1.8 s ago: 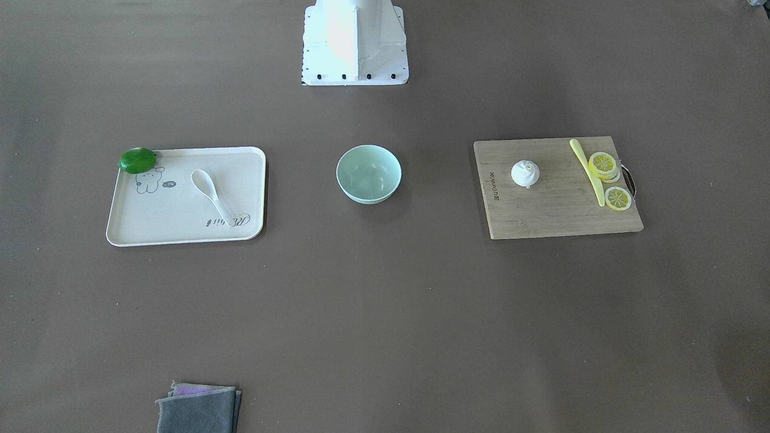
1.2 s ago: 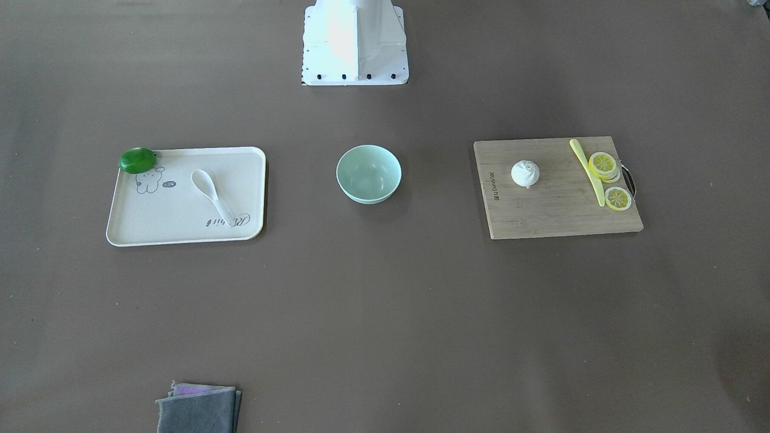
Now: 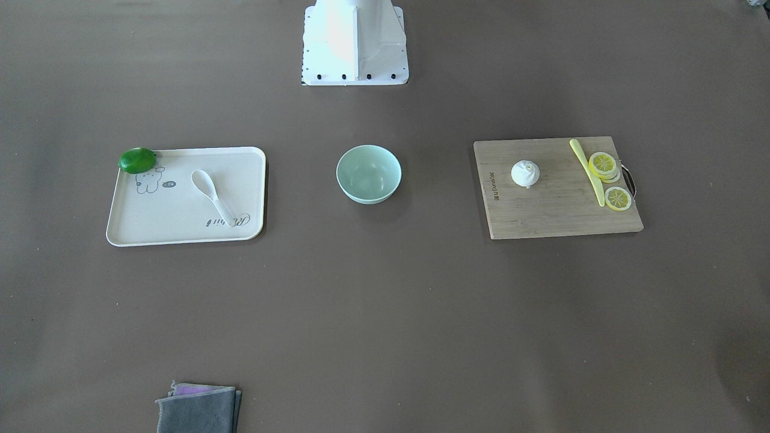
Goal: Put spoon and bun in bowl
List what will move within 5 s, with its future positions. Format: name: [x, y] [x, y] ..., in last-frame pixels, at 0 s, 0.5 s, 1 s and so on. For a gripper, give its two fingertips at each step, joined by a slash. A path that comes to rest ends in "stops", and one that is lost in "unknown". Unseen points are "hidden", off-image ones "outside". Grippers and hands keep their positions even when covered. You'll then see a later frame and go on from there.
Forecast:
white ceramic spoon: [211, 195] [211, 195] [211, 195] [211, 195] [211, 195] [217, 194] [235, 190] [272, 186] [335, 181] [355, 184] [361, 188]
robot's left gripper: outside [755, 186]/[705, 164] [710, 190]/[665, 167] [705, 192]/[660, 168] [702, 195]/[657, 171] [701, 196]/[657, 172] [701, 196]/[656, 172] [701, 197]/[656, 173] [698, 198]/[654, 174] [695, 200]/[652, 176] [689, 204]/[646, 181]
robot's right gripper: outside [91, 184]/[43, 204] [192, 188]/[148, 211] [226, 192]/[187, 213] [226, 199]/[193, 216] [227, 206]/[212, 213] [235, 205]/[227, 208] [288, 185]/[280, 186] [343, 183]/[336, 181] [366, 190]/[360, 186] [367, 192]/[344, 181]

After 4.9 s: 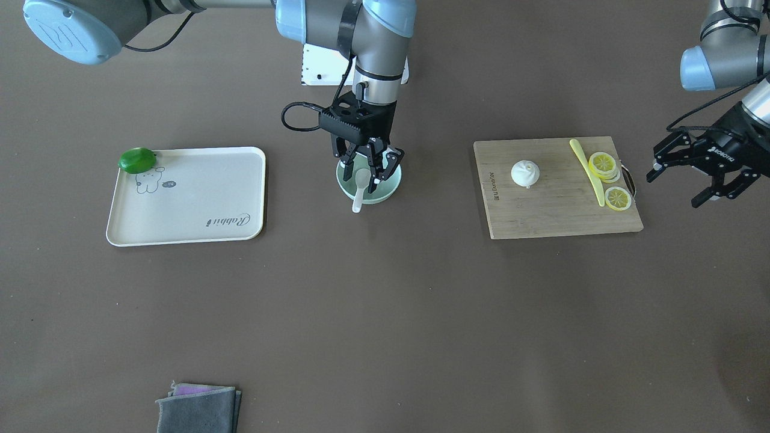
white steamed bun: [525, 173] [525, 173] [525, 174] [528, 176] [530, 179] [480, 171] [422, 161] [372, 154] [375, 163] [379, 171] [381, 179]
robot's left gripper: [691, 204]/[648, 180] [633, 207]/[593, 185] [570, 200]/[534, 179] [550, 187]/[520, 167] [539, 186]/[529, 179] [527, 185]/[521, 182] [446, 177]/[442, 175] [375, 155]/[371, 152] [380, 164]/[356, 146] [423, 181]/[389, 157] [532, 196]/[499, 171]
robot's right gripper: [368, 193]/[347, 182] [326, 184]/[280, 171] [223, 188]/[167, 188] [165, 195]/[107, 202] [125, 199]/[65, 209] [52, 207]/outside outside outside outside outside outside

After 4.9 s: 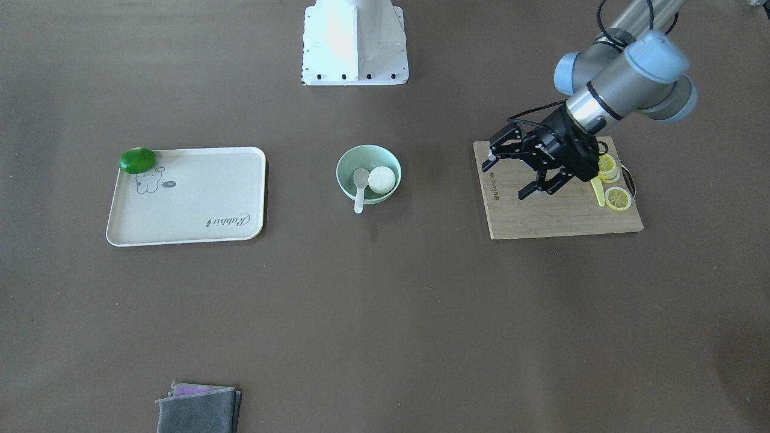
robot's left gripper: [516, 195]/[483, 170] [684, 201]/[644, 176] outside/[755, 164] outside outside outside outside stops

